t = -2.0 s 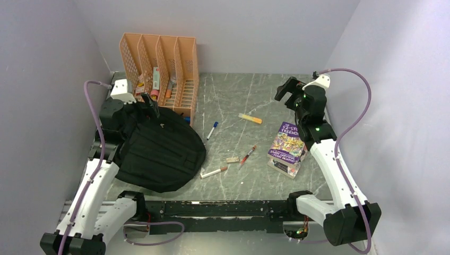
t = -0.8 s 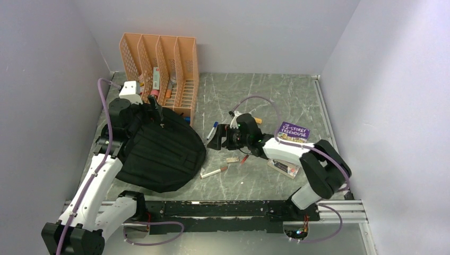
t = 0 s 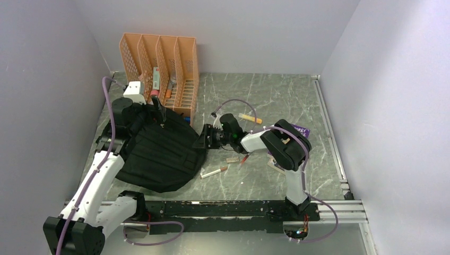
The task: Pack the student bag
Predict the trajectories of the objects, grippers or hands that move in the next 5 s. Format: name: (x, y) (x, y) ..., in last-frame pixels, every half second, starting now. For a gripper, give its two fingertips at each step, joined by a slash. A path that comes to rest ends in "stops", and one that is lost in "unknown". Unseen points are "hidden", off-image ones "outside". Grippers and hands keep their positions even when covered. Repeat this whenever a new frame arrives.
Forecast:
black backpack: (151, 147) (149, 147) (144, 141) (144, 139) (144, 137) (144, 137) (145, 137) (147, 134) (165, 114) (193, 111) (190, 113)
robot's left gripper: (144, 108)/(164, 108) (156, 119)/(176, 121) (163, 132)/(184, 136) (171, 140)/(191, 147) (172, 147)/(191, 156) (161, 145)/(180, 152) (165, 145)/(177, 150) (169, 141)/(170, 141) (168, 115)/(169, 115) (176, 111)/(177, 112) (173, 109)/(174, 109)
robot's right gripper: (193, 146)/(200, 147) (192, 145)/(192, 145) (182, 129)/(182, 129) (177, 123)/(177, 123) (177, 123)/(177, 123) (178, 123)/(178, 123) (177, 120)/(178, 120) (190, 98)/(194, 102) (219, 84)/(226, 88) (231, 93)/(241, 98) (239, 101)/(252, 105)

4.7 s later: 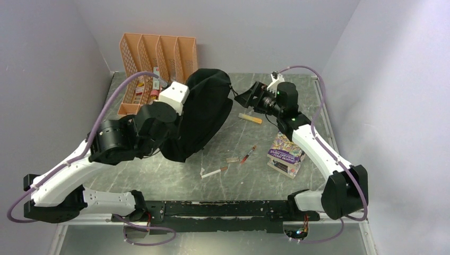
robot's left gripper: (179, 115)/(180, 116) (170, 108)/(171, 109) (173, 114)/(174, 115) (175, 115)/(176, 116) (177, 116)/(178, 116) (178, 116)/(179, 117) (177, 117)/(178, 118) (178, 117)/(179, 118) (176, 112)/(187, 117) (170, 108)/(188, 116) (178, 109)/(179, 109)
robot's right gripper: (236, 97)/(247, 102) (238, 105)/(249, 107) (230, 94)/(237, 92) (226, 97)/(230, 96) (223, 96)/(226, 97) (220, 94)/(222, 94) (222, 92)/(222, 92) (220, 94)/(220, 94) (214, 93)/(214, 93) (215, 92)/(215, 92) (221, 91)/(223, 90)

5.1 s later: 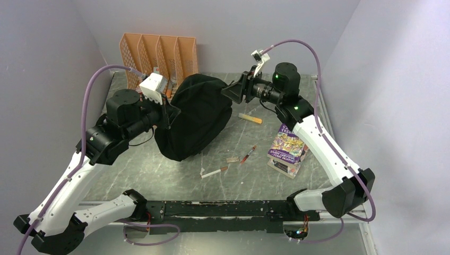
robot's right gripper: (222, 91)/(228, 87) (227, 87)/(236, 83) (228, 96)/(237, 93) (231, 92)/(238, 88) (226, 94)/(231, 89) (228, 92)/(229, 92) (239, 88)/(239, 88) (237, 103)/(237, 103) (228, 107)/(232, 104) (222, 108)/(227, 103) (228, 99)/(237, 94)

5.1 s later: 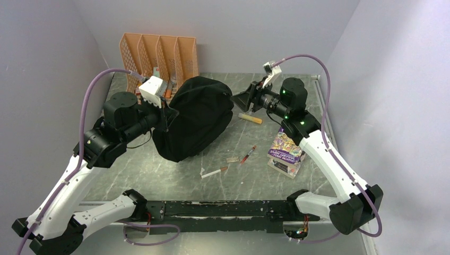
black backpack: (191, 118) (191, 119) (191, 119) (191, 119) (191, 120) (194, 121) (196, 120) (198, 122) stops
robot's left gripper: (177, 110)/(177, 111) (176, 111)/(177, 111) (176, 111)/(177, 111) (176, 111)/(176, 111) (176, 111)/(176, 111) (173, 107)/(182, 111) (175, 90)/(190, 98) (188, 87)/(201, 99) (191, 89)/(206, 105) (189, 83)/(205, 101) (202, 94)/(216, 108)
robot's right gripper: (231, 97)/(239, 93) (227, 102)/(234, 99) (224, 103)/(229, 101) (229, 100)/(229, 100) (233, 101)/(233, 101) (226, 107)/(226, 107) (225, 105)/(225, 105) (225, 93)/(225, 93) (221, 94)/(221, 94) stops

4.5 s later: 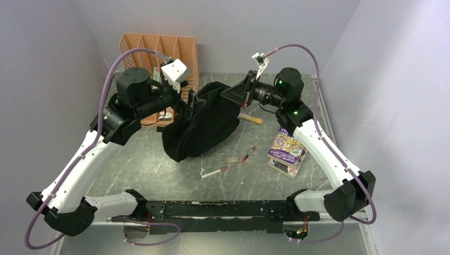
robot's left gripper: (190, 84)/(206, 101) (202, 94)/(214, 106) (202, 97)/(202, 97) (199, 98)/(199, 98) (197, 99)/(197, 99) (196, 99)/(196, 99) (195, 99)/(195, 100) (195, 99)/(195, 99) (196, 99)/(196, 99) (196, 99)/(196, 99) (196, 97)/(205, 103)
robot's right gripper: (221, 93)/(221, 93) (220, 93)/(220, 93) (227, 96)/(234, 92) (235, 111)/(245, 106) (238, 111)/(238, 111) (240, 117)/(240, 117) (238, 122)/(239, 121) (235, 118)/(243, 114) (220, 122)/(227, 118) (216, 114)/(220, 112) (216, 111)/(216, 111)

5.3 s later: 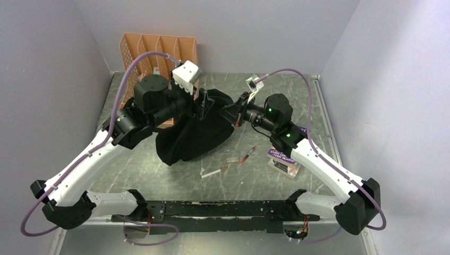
black backpack: (194, 127) (197, 130) (198, 131) (199, 131) (200, 130) (200, 126) (199, 120) (196, 115) (191, 111) (188, 109) (187, 108)
robot's left gripper: (197, 89)/(213, 100) (213, 82)/(226, 91) (213, 89)/(225, 97) (218, 106)/(218, 106) (216, 100)/(216, 100) (216, 93)/(216, 93) (211, 83)/(211, 83) (196, 74)/(196, 74) (185, 71)/(185, 71) (178, 69)/(178, 69) (177, 70)/(177, 70)
robot's right gripper: (217, 110)/(217, 110) (219, 110)/(219, 110) (220, 112)/(220, 112) (223, 111)/(223, 111) (219, 110)/(219, 110) (196, 125)/(196, 125) (176, 149)/(176, 149) (180, 165)/(180, 165) (183, 164)/(183, 164) (189, 162)/(189, 162) (194, 158)/(194, 158)

